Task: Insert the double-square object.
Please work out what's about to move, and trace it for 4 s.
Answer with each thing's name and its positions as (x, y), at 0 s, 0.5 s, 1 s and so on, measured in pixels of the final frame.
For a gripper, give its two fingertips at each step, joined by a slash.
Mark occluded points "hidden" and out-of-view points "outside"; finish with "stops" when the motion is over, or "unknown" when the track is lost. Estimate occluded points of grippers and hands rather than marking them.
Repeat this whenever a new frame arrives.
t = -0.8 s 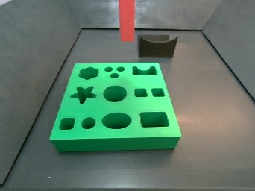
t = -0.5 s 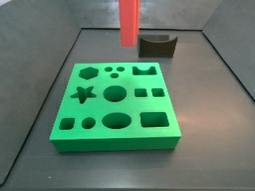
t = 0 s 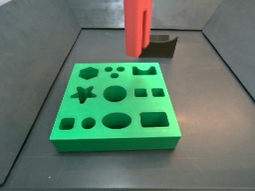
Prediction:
red double-square peg: (138, 17) (139, 27) (139, 34) (140, 41) (141, 47) (147, 53) (154, 57) (155, 63) (153, 72)
gripper: outside (138, 7)/(123, 2) (131, 21)/(123, 14) (125, 35)/(125, 27) (128, 37)/(129, 29) (142, 47)/(141, 37) (142, 48)/(141, 39) (145, 56)/(143, 46) (145, 67)/(143, 57)

